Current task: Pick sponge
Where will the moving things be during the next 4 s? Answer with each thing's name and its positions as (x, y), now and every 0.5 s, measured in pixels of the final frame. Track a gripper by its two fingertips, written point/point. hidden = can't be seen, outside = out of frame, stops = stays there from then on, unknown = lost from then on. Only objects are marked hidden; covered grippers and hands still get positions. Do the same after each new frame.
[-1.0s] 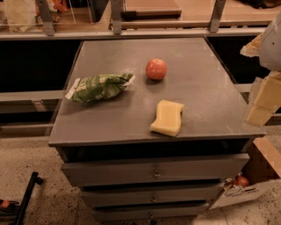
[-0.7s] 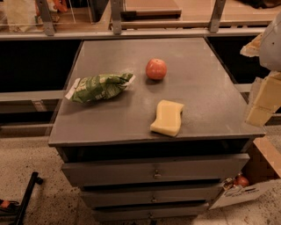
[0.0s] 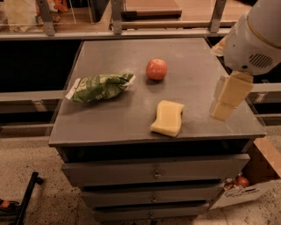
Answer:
yellow sponge: (168, 118) (168, 118) (168, 118) (168, 118) (166, 120) (166, 120) (166, 120) (169, 97) (172, 86)
robot gripper: (216, 122)/(217, 97) (190, 130)/(192, 107) (177, 135)/(179, 111) (170, 139)/(172, 113) (168, 137)/(169, 114) (168, 135)/(169, 116) (168, 135)/(169, 117) (174, 112)/(174, 94) (176, 102)/(176, 83)

